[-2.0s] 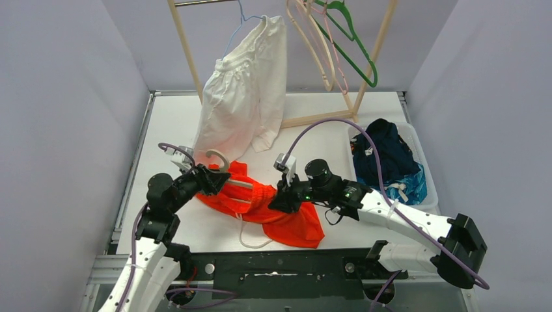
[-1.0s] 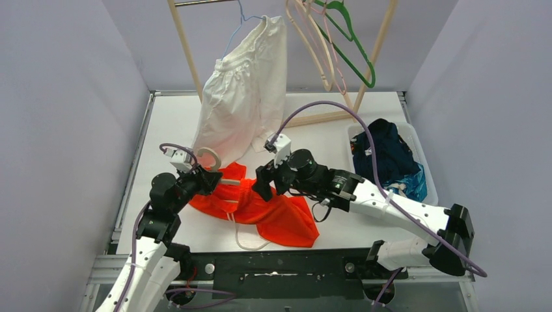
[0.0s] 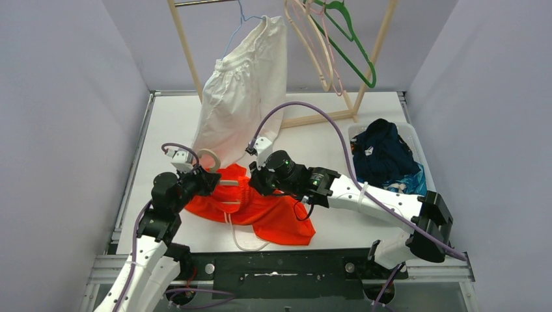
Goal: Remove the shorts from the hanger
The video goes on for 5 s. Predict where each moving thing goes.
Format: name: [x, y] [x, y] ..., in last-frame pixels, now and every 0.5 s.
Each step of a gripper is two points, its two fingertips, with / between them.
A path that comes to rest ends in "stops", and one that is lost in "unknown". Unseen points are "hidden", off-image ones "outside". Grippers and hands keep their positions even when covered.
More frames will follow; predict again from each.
beige wooden hanger: [215, 183] [213, 183] [211, 182] [210, 181] [209, 180] [210, 181] [212, 182] [216, 185] [220, 185] [236, 181] [245, 183]
robot's left gripper: [217, 173]/[219, 173] [214, 172]/[216, 173] [209, 171]/[212, 171] [206, 171]/[208, 171] [203, 170]/[205, 170] [206, 171]/[208, 171] [206, 171]/[208, 171] [213, 172]/[215, 172] [215, 171]/[217, 171] [210, 168]/[222, 170] [202, 178]/[210, 176]
robot's right gripper: [253, 181]/[253, 180] [277, 171]/[277, 171] [284, 177]/[285, 177] [288, 181]/[288, 181] [291, 185]/[291, 185] [286, 189]/[291, 184] [280, 189]/[296, 173] [270, 196]/[276, 188] [269, 195]/[270, 195] [285, 195]/[286, 194] [293, 199]/[294, 198]

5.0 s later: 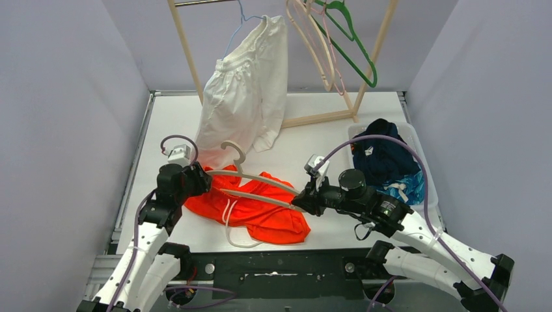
beige wooden hanger: [246, 183] [255, 180] [282, 166] [301, 152] [314, 137] [301, 130] [303, 101] [296, 74] [292, 59] [295, 46] [296, 36]
robot's left gripper: [203, 178]/[210, 177] [204, 178]/[204, 178] [213, 177]/[213, 177] [248, 195]/[248, 195] [240, 187]/[251, 194] [209, 168]/[228, 172] [206, 167]/[225, 170] stops
robot's right gripper: [293, 199]/[294, 199] [299, 197]/[300, 196] [323, 195]/[324, 194] [337, 185]/[338, 185] [336, 172]/[337, 172] [318, 172]/[319, 171] [312, 151]/[313, 151] [307, 119]/[308, 119] [311, 104]/[312, 104] [318, 94]/[319, 94] [312, 72]/[313, 72]

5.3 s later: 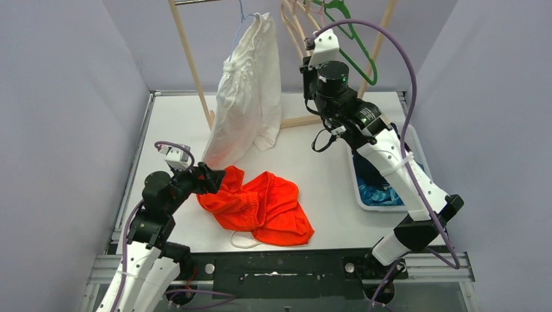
beige wooden hanger: [296, 30] [291, 36] [292, 41] stops
robot's left gripper: [206, 167]/[224, 170] [206, 167]/[224, 170] [205, 167]/[223, 170] [204, 167]/[223, 169] [204, 166]/[222, 169] [199, 165]/[218, 167] [189, 164]/[209, 163] stops
robot's right gripper: [308, 72]/[309, 72] [300, 89]/[320, 84] [312, 122]/[339, 116] [303, 172]/[325, 165] [266, 213]/[281, 191] [240, 207]/[243, 202] [248, 179]/[250, 177] [255, 179]/[277, 168] [252, 188]/[273, 178] [262, 185]/[264, 184] [270, 178]/[270, 178]

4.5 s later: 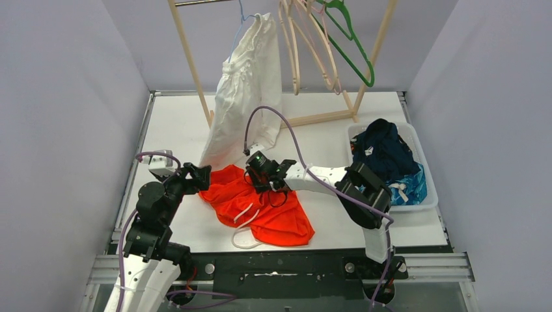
orange shorts: [257, 206] [261, 207] [264, 209] [267, 210] [267, 210] [264, 208] [267, 203] [281, 197] [301, 194] [301, 200] [299, 200]
robot's right gripper: [261, 185]/[265, 183] [270, 179]/[271, 178] [289, 177]/[289, 177] [276, 233]/[284, 227] [274, 219]/[299, 208] [276, 220]/[299, 210] [277, 216]/[281, 215] [300, 191]/[302, 190] [312, 186]/[314, 185] [296, 187]/[314, 186] [283, 195]/[306, 191]

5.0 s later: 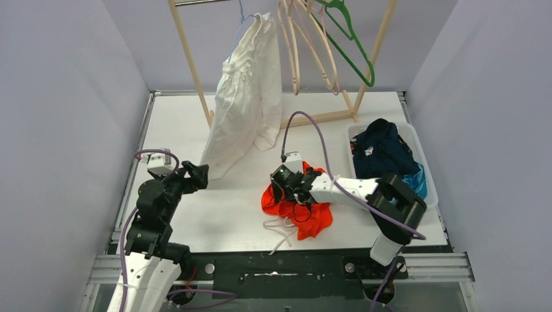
orange shorts: [299, 200] [294, 204] [298, 196] [312, 182] [360, 155] [401, 139] [412, 132] [404, 142] [398, 151] [393, 150] [390, 149]
robot's right gripper: [283, 195]/[306, 191] [283, 195]/[290, 194] [299, 176]/[306, 175] [314, 170]/[322, 169] [368, 135]/[377, 137] [415, 117]/[425, 122] [441, 87]/[451, 91] [440, 74]/[449, 77] [387, 148]/[394, 151] [377, 142]/[384, 144] [376, 131]/[392, 136]

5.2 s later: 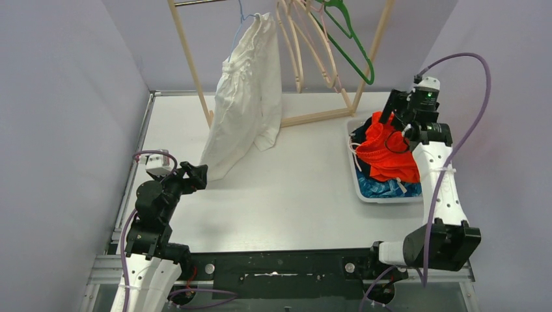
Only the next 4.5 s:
robot's left gripper: [185, 167]/[205, 164] [186, 167]/[205, 164] [186, 167]/[205, 165] [186, 167]/[205, 164] [185, 167]/[205, 164] [185, 167]/[205, 164] [185, 166]/[208, 164] [186, 113]/[212, 119] [206, 82]/[226, 85] [228, 76]/[241, 78]
robot's right gripper: [387, 116]/[409, 123] [391, 145]/[404, 152] [387, 127]/[387, 127] [375, 139]/[375, 139] [376, 128]/[391, 135] [372, 147]/[388, 155] [334, 163]/[349, 166] [334, 161]/[349, 164] [337, 165]/[354, 169] [338, 169]/[355, 173]

